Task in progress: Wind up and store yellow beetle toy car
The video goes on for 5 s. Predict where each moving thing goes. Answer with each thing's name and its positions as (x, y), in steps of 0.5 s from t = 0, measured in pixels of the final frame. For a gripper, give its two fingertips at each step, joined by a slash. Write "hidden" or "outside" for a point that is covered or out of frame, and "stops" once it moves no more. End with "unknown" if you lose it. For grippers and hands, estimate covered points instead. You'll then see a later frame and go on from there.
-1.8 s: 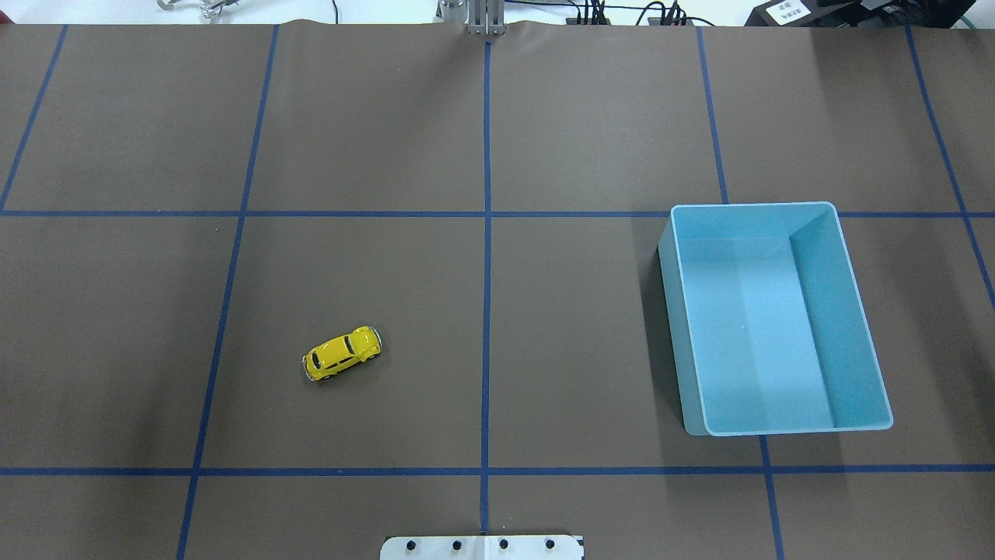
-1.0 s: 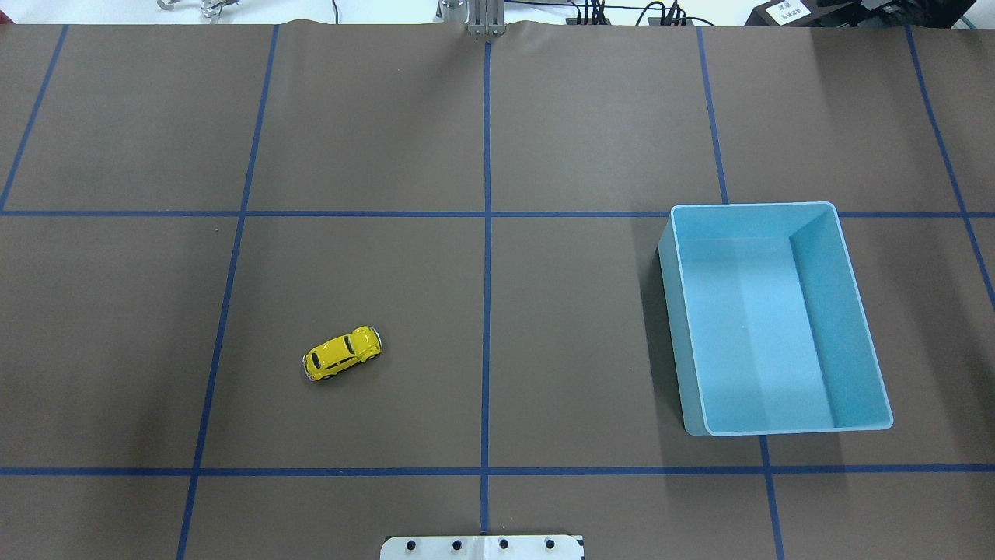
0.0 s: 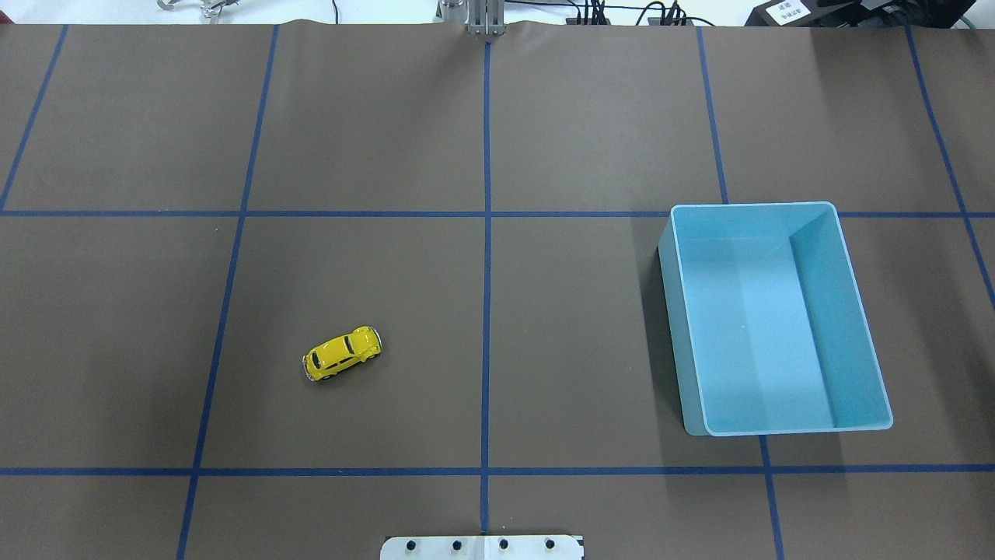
robot's left gripper: outside (62, 213)/(94, 252) (241, 264)/(260, 315) (318, 270)/(336, 325) (339, 275)/(353, 331) (345, 301)/(361, 356) (359, 323)/(375, 377) (360, 323)/(376, 377) (358, 324)/(373, 375) (356, 333)/(367, 369) (354, 321)/(363, 350)

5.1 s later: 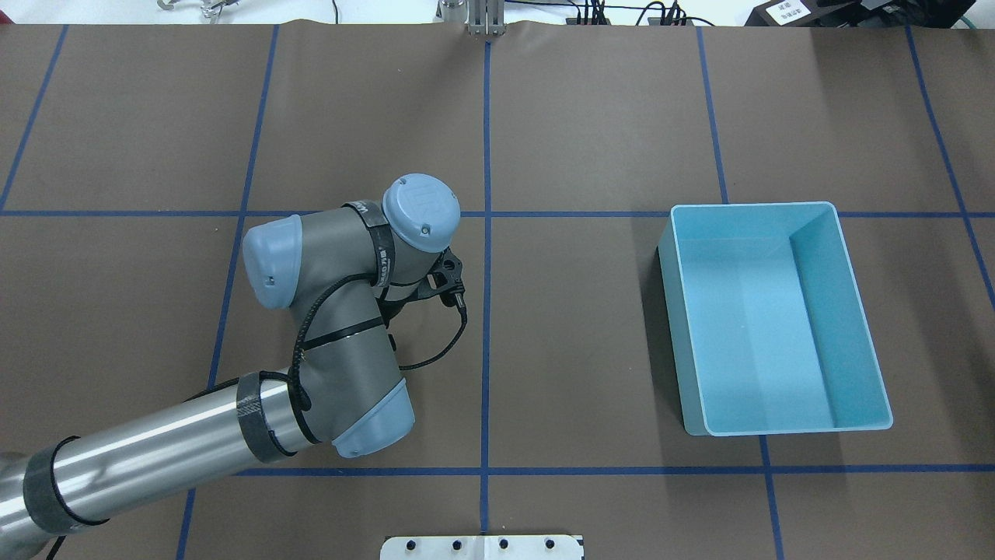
yellow beetle toy car: hidden (298, 288) (271, 268) (250, 257) (244, 264) (239, 270) (228, 272) (210, 275) (193, 279) (180, 279) (183, 270)
robot's left gripper: (353, 317)/(362, 346) (313, 278)/(314, 308) (277, 253)/(273, 282) (269, 243)/(264, 272) (264, 251)/(260, 279) (262, 256)/(257, 284) (251, 259)/(247, 287) (236, 264)/(231, 292) (218, 266)/(213, 295) (202, 272)/(197, 301) (205, 250)/(201, 279)

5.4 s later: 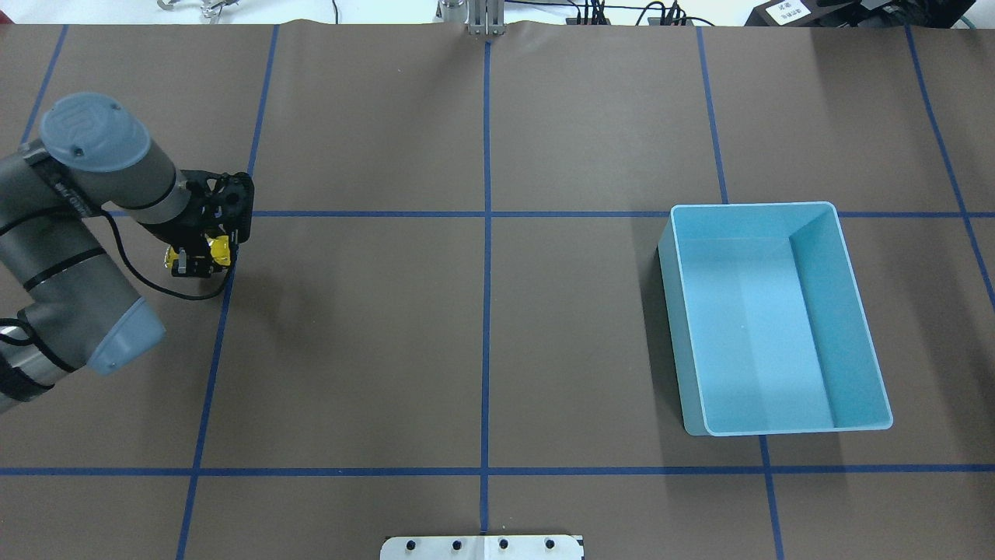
yellow beetle toy car: (201, 252) (220, 256) (239, 261) (245, 265) (237, 269) (230, 274) (221, 277) (210, 278) (203, 279) (198, 280) (190, 281)
robot's left gripper: (246, 235)/(242, 264) (270, 248)/(265, 276) (274, 249)/(269, 277) (268, 253)/(262, 281) (259, 257)/(253, 285) (253, 260)/(246, 288) (243, 263)/(237, 291) (237, 265)/(230, 293) (229, 267)/(223, 295) (225, 268)/(218, 296) (215, 269)/(209, 298)

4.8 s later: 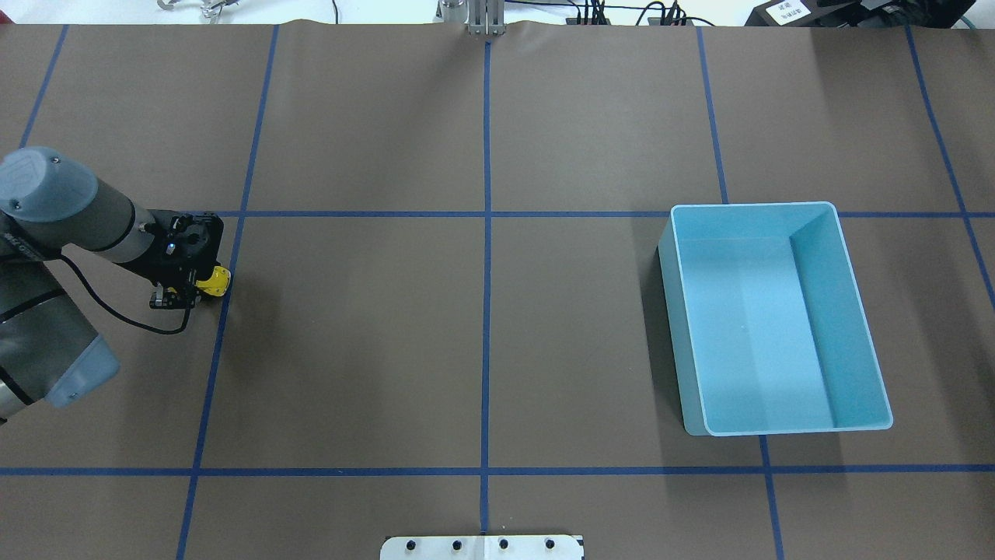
yellow beetle toy car: (194, 280) (185, 281) (176, 282) (232, 290) (319, 302) (551, 339) (625, 352) stops
robot's left gripper: (219, 268)/(212, 297) (211, 270)/(204, 298) (202, 270)/(195, 298) (196, 255)/(181, 305) (161, 231)/(151, 283) (93, 204)/(100, 253) (27, 187)/(57, 224) outside outside outside outside
robot's right gripper: outside outside outside outside outside outside outside outside (908, 163)/(975, 146) (706, 239)/(763, 195) (647, 314)/(657, 244)

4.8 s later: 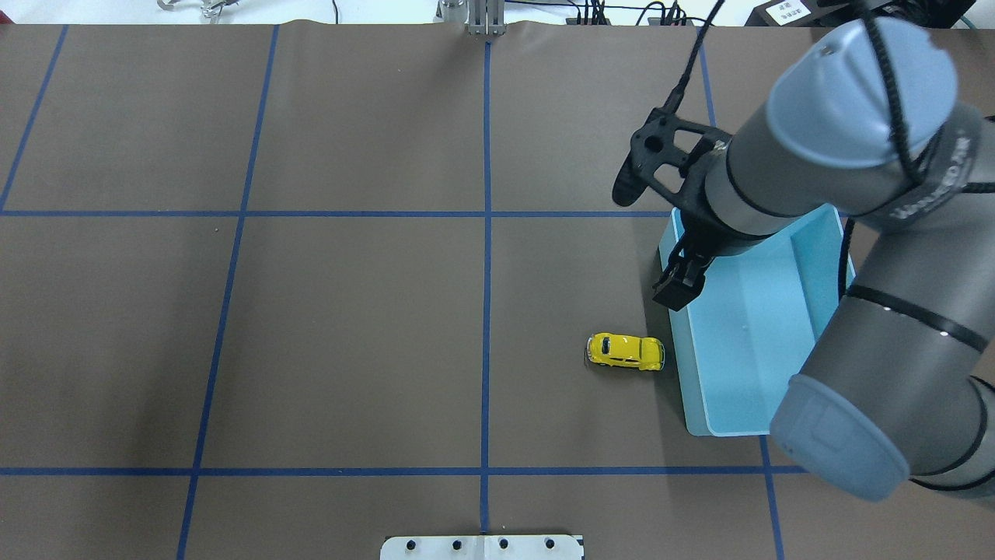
yellow beetle toy car: (625, 352) (625, 352) (625, 352) (625, 352) (625, 352) (625, 352) (625, 352) (625, 352) (622, 340) (635, 297) (709, 301)
robot's right gripper: (663, 288)/(694, 222) (622, 328)/(615, 264) (603, 344)/(590, 285) (605, 354)/(599, 294) (624, 365)/(624, 306) (627, 369)/(627, 311) (627, 381)/(627, 324) (628, 378)/(628, 327) (626, 357)/(628, 329) (623, 313)/(627, 282) (718, 311)/(715, 278)

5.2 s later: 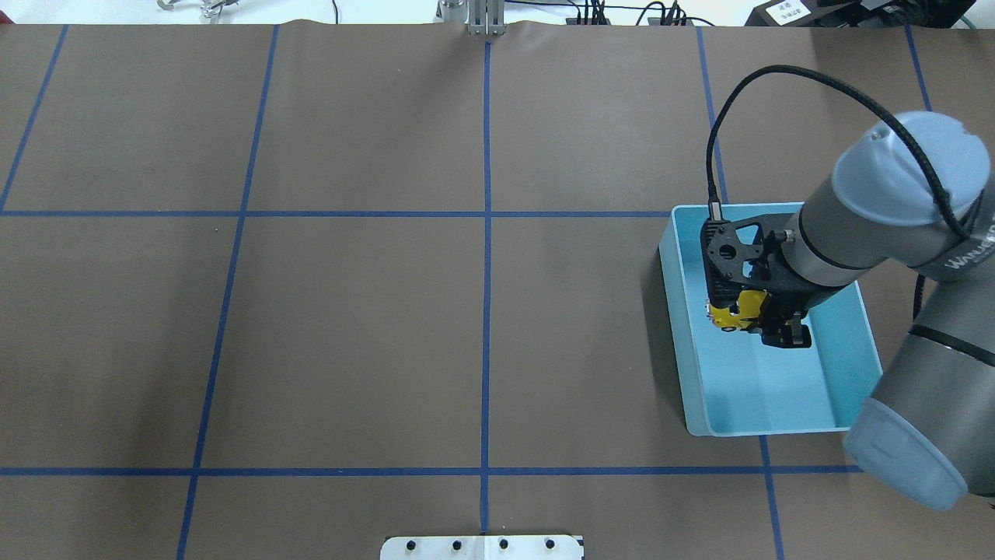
yellow beetle toy car: (749, 313) (751, 322) (749, 336) (739, 343) stops
robot's right gripper: (752, 327)/(747, 294) (755, 338)/(750, 309) (753, 352)/(747, 324) (750, 360)/(744, 330) (773, 362)/(765, 301) (846, 276)/(858, 214) outside outside outside stops

